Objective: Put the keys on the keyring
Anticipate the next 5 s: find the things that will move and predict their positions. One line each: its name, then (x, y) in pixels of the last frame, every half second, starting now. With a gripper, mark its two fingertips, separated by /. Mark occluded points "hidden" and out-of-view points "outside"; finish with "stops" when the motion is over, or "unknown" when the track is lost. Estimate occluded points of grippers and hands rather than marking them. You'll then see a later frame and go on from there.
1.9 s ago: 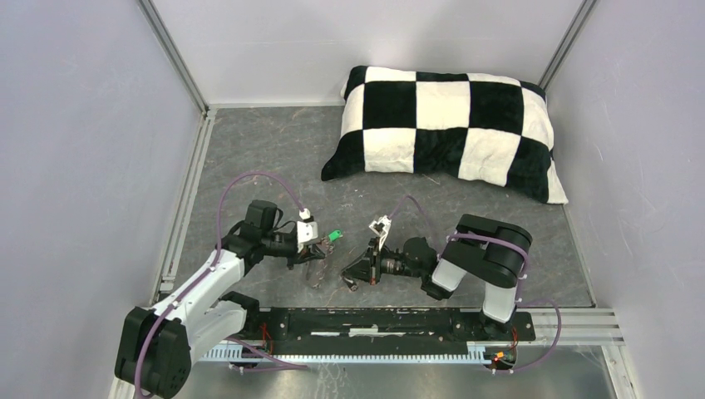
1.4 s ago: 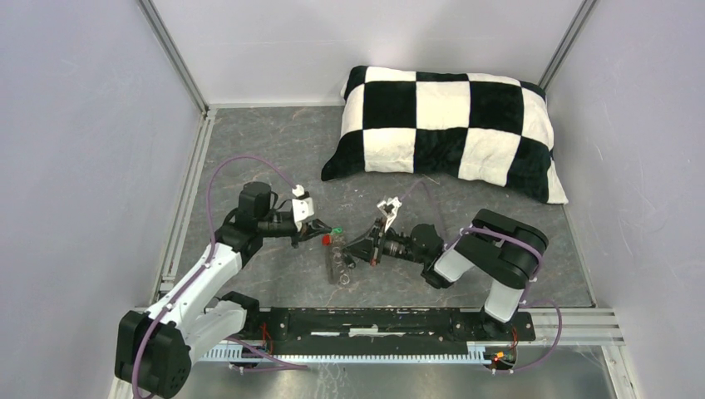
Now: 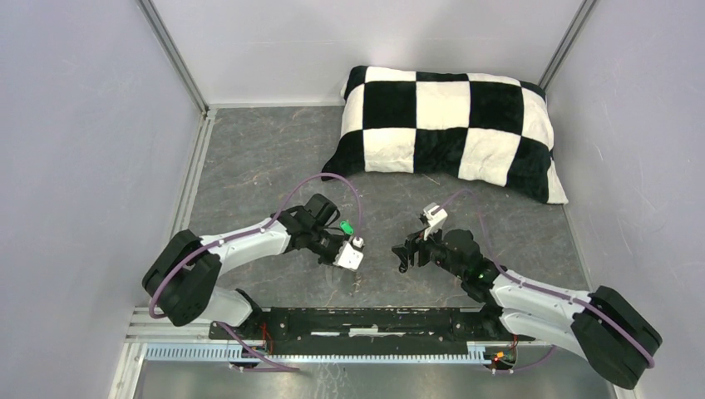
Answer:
robot's left gripper: (356, 260)/(353, 267) (335, 223)/(334, 242) (319, 225)/(320, 243) (316, 224)/(317, 242) (317, 235)/(316, 253) (316, 249)/(312, 265) (315, 249)/(312, 265) (315, 245)/(312, 261) stops
robot's right gripper: (392, 248)/(408, 236) (364, 286)/(372, 271) (344, 298)/(350, 284) (346, 293)/(349, 286) (343, 283)/(343, 283) (348, 306)/(358, 276) (351, 303)/(361, 274) (359, 297)/(360, 295) (350, 303)/(353, 292) (347, 296)/(350, 288) (350, 295)/(353, 284)

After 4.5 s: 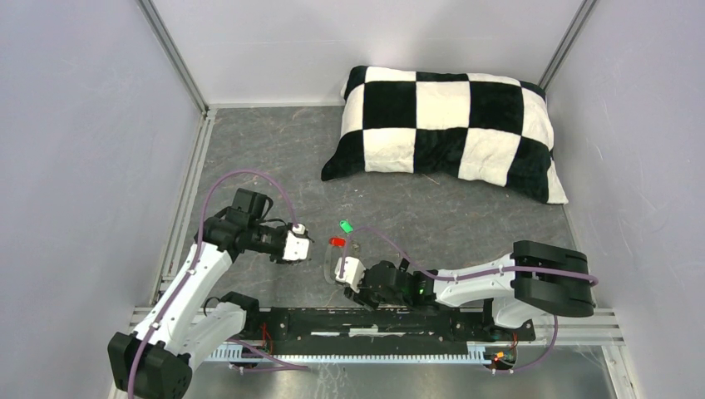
large metal keyring: (340, 267) (340, 267) (341, 268) (339, 266) (330, 268) (327, 274) (329, 274) (329, 266) (330, 260) stops
green-tagged key: (347, 228) (347, 228) (347, 228) (346, 228) hidden hidden hidden (337, 269) hidden (331, 270) hidden
red-tagged key: (338, 242) (338, 242) (338, 242) (338, 242) hidden (321, 251) hidden (327, 259) (331, 261) (335, 266) (346, 258)
robot's left gripper: (314, 243)/(311, 258) (313, 243)/(311, 258) (313, 243)/(310, 259) (312, 245)/(309, 265) (321, 264)/(314, 281) (324, 264)/(321, 271) (325, 261)/(322, 270) (323, 264)/(323, 264) (333, 233)/(333, 233) (329, 233)/(329, 233) (325, 236)/(325, 236)
robot's right gripper: (348, 296)/(351, 287) (350, 295)/(353, 284) (345, 292)/(347, 283) (346, 288)/(346, 288) (330, 270)/(330, 270) (325, 269)/(325, 269) (322, 268)/(322, 268) (322, 264)/(322, 263) (347, 243)/(353, 227) (341, 241)/(344, 225) (327, 239)/(329, 226)

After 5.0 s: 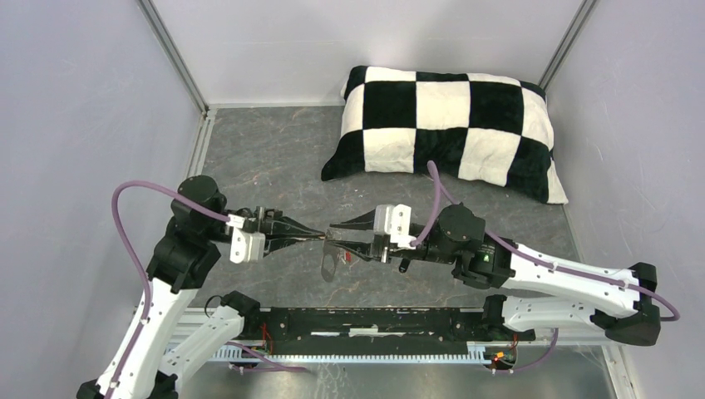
large metal keyring: (329, 259) (326, 259) (322, 258) (326, 254) (322, 253) (325, 255) (324, 262) (324, 264) (319, 267) stops
green-tagged key: hidden hidden (321, 283) hidden hidden (321, 266) hidden hidden hidden hidden (326, 280)
red-tagged key: (347, 257) (336, 265) (325, 274) (331, 263) hidden (328, 260) (334, 269) (338, 270) (335, 269) (333, 273) (329, 271)
robot's left gripper: (325, 236)/(325, 236) (323, 227)/(323, 227) (320, 237)/(320, 237) (322, 232)/(322, 232) (322, 230)/(322, 230) (320, 229)/(320, 233) (320, 238)/(319, 250) (320, 239)/(319, 245) (320, 240)/(319, 247) (320, 247)/(320, 247) (315, 246)/(315, 246)
robot's right gripper: (328, 239)/(330, 225) (327, 237)/(328, 224) (327, 236)/(328, 226) (323, 244)/(324, 232) (318, 234)/(320, 224) (321, 231)/(321, 231) (329, 243)/(329, 243) (324, 245)/(324, 245) (323, 245)/(323, 245) (319, 247)/(319, 247) (326, 250)/(328, 235)

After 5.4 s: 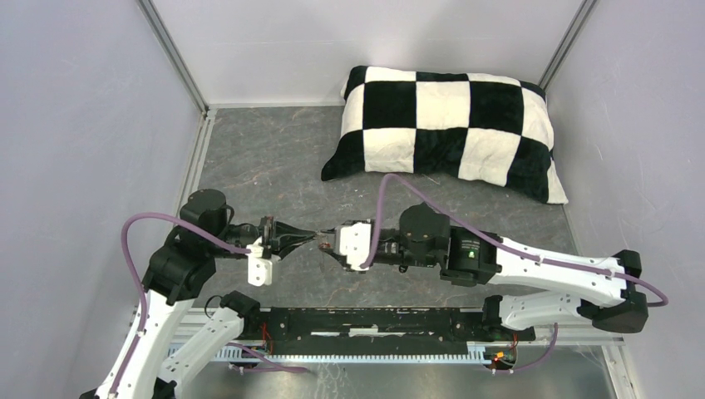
large metal keyring: (325, 242) (322, 256) (319, 254) (319, 256) (321, 260) (327, 261) (318, 267) (322, 270) (323, 271) (318, 265) (315, 261)
red-tagged key: (324, 246) (326, 268) hidden (323, 263) (324, 265) hidden (333, 273) (337, 269) (336, 274) (333, 269) (333, 264)
robot's left gripper: (316, 235)/(316, 235) (315, 237)/(315, 237) (315, 236)/(315, 236) (314, 237)/(314, 237) (315, 231)/(314, 252) (317, 235)/(317, 247) (318, 235)/(318, 243) (319, 244)/(318, 249) (318, 248)/(318, 251) (317, 247)/(317, 247) (313, 239)/(313, 239)
robot's right gripper: (320, 247)/(321, 232) (319, 246)/(319, 234) (315, 244)/(315, 237) (314, 239)/(315, 235) (323, 243)/(323, 243) (326, 241)/(326, 241) (322, 246)/(322, 246) (321, 247)/(321, 247) (321, 247)/(321, 247) (317, 253)/(318, 247) (343, 241)/(349, 222)

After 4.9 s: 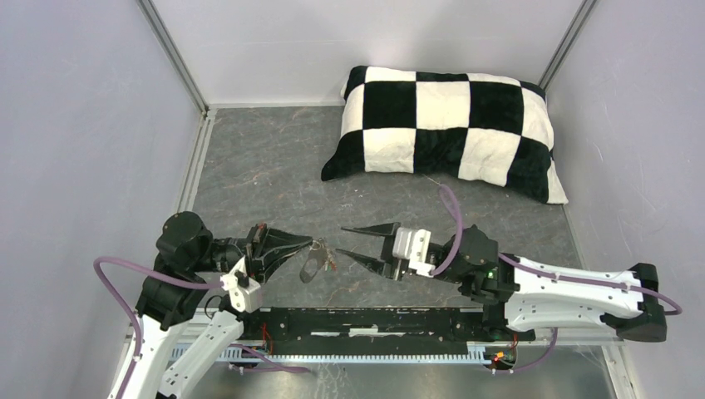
red-tagged key: (332, 265) (336, 264) (326, 280) hidden hidden (323, 270) (318, 271) hidden hidden hidden (327, 272)
robot's left gripper: (313, 240)/(313, 240) (313, 237)/(313, 237) (312, 233)/(312, 233) (311, 235)/(311, 235) (310, 236)/(310, 236) (311, 237)/(311, 237) (310, 240)/(310, 240) (310, 237)/(310, 252) (315, 237)/(315, 247) (315, 248)/(315, 248) (313, 261)/(313, 261)
robot's right gripper: (336, 247)/(340, 228) (331, 241)/(336, 223) (314, 242)/(317, 226) (307, 245)/(310, 234) (309, 238)/(310, 235) (313, 239)/(314, 236) (313, 239)/(313, 238) (322, 242)/(322, 242) (317, 247)/(317, 247) (315, 248)/(315, 248) (338, 241)/(344, 223)

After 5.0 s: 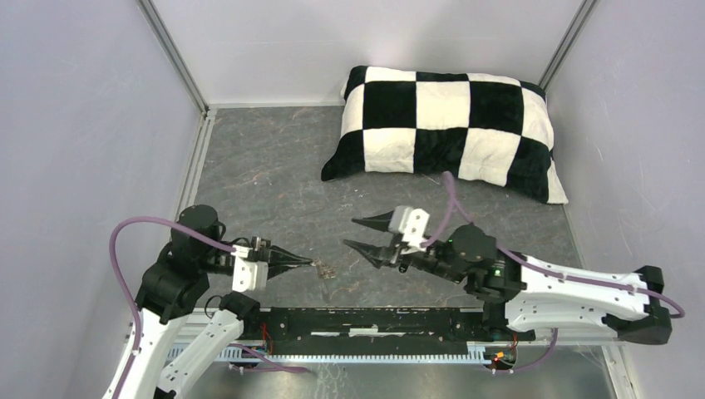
red-tagged key: (327, 272) (331, 273) (334, 274) (338, 276) (339, 279) (339, 282) (340, 281) (331, 280) (339, 274) (337, 275) (335, 281)
black-headed key: (404, 265) (404, 265) (404, 265) (404, 265) (404, 265) (404, 265) (404, 265) (400, 253) (372, 253) (359, 258) (349, 263)
robot's left gripper: (313, 262)/(313, 262) (317, 257)/(317, 257) (318, 253)/(318, 253) (317, 254)/(317, 254) (317, 255)/(317, 255) (317, 255)/(317, 255) (316, 254)/(316, 254) (317, 254)/(317, 254) (323, 250)/(323, 250) (322, 258)/(322, 258) (322, 257)/(322, 257)
robot's right gripper: (343, 238)/(351, 219) (385, 249)/(405, 231) (402, 259)/(425, 250) (401, 261)/(414, 253) (401, 259)/(409, 253) (401, 258)/(407, 253) (405, 256)/(406, 255) (400, 249)/(400, 249) (370, 246)/(370, 246) (356, 257)/(356, 257) (347, 259)/(347, 259)

